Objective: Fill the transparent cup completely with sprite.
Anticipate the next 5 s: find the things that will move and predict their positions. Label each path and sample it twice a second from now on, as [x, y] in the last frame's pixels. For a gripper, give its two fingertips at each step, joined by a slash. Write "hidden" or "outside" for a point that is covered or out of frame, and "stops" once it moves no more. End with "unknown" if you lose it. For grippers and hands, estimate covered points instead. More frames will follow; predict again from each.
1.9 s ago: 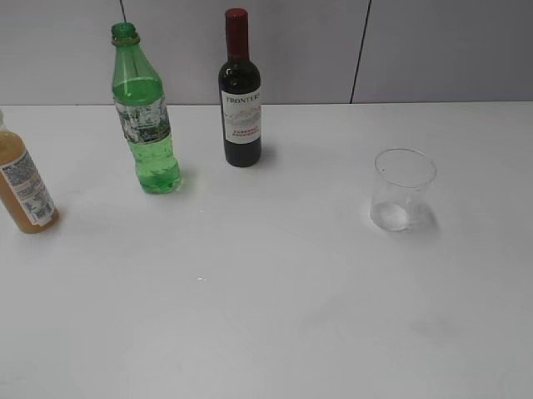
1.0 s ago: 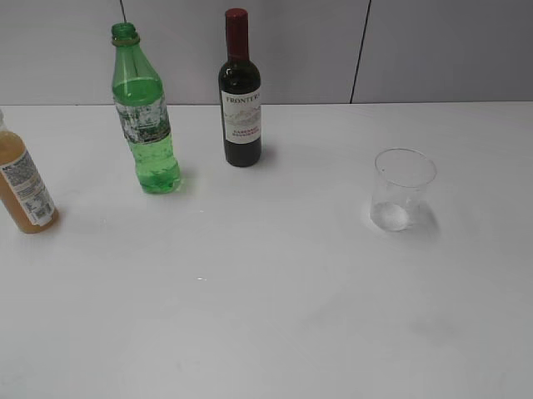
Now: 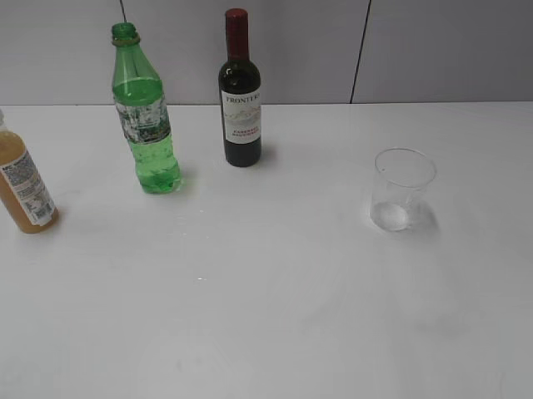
robot's right gripper: outside [487, 87]/outside [466, 151]/[523, 141] [430, 169]/[480, 158] [407, 189]/[453, 176] [390, 220]/[438, 206] [379, 211]/[424, 200] [369, 207]/[412, 196] [362, 204]/[402, 193] [362, 202]/[399, 192] [363, 202]/[395, 193]

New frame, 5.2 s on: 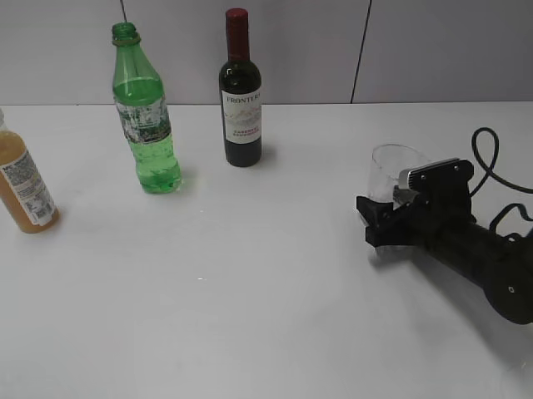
transparent cup: [397, 185] [342, 177] [287, 167] [253, 184] [237, 209] [233, 217] stops
robot's right gripper: [360, 197]/[391, 188] [302, 201]/[323, 177] [254, 194]/[264, 163] [225, 211]/[233, 178] [209, 235]/[216, 202] [207, 248]/[216, 207] [245, 247]/[252, 207] [323, 194]/[334, 154] [420, 79]/[461, 51] [514, 66]/outside outside

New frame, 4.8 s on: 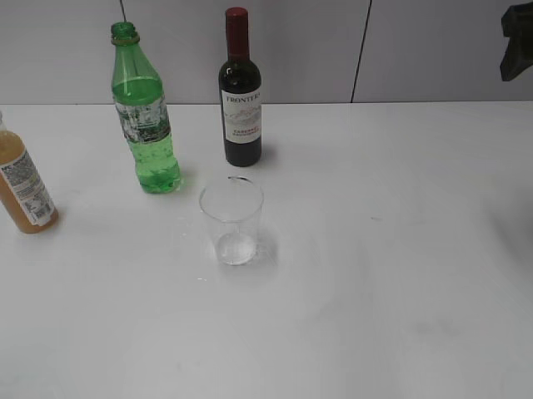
robot's right gripper: [516, 68]/outside outside outside outside outside stops

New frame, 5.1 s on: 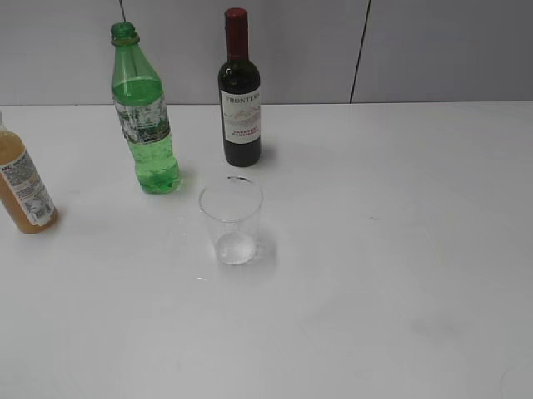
robot's left gripper: outside outside outside outside outside/[32, 50] [52, 94]/[104, 106] [65, 115]/[119, 125] [101, 117]/[150, 127] [115, 124]/[161, 130] [117, 127]/[161, 132] [122, 125]/[153, 127]

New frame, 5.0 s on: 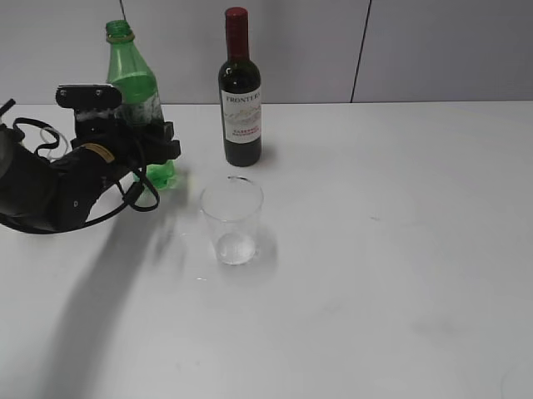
green Sprite bottle: [139, 111] [131, 105] [122, 100] [104, 114] [94, 132] [88, 149] [89, 161] [94, 171] [99, 162] [90, 154] [88, 149]
robot's left gripper: [122, 125]/[153, 127] [112, 120]/[144, 123] [98, 115]/[134, 120] [70, 129]/[111, 138] [61, 145]/[104, 160] [38, 157]/[75, 182] [32, 165]/[63, 196] [47, 174]/[72, 207] [52, 168]/[75, 202] [39, 155]/[59, 191] [38, 147]/[55, 185]

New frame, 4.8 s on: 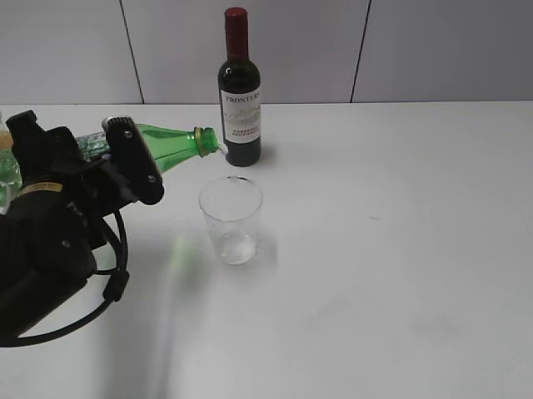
green Sprite bottle: [91, 153] [86, 146] [87, 145] [87, 145] [83, 148] [77, 156] stops
robot's left gripper: [41, 152]/[60, 189] [29, 141]/[47, 179] [30, 139]/[46, 177] [31, 139]/[45, 177] [28, 140]/[42, 178] [21, 148]/[34, 187] [21, 148]/[33, 187] stops

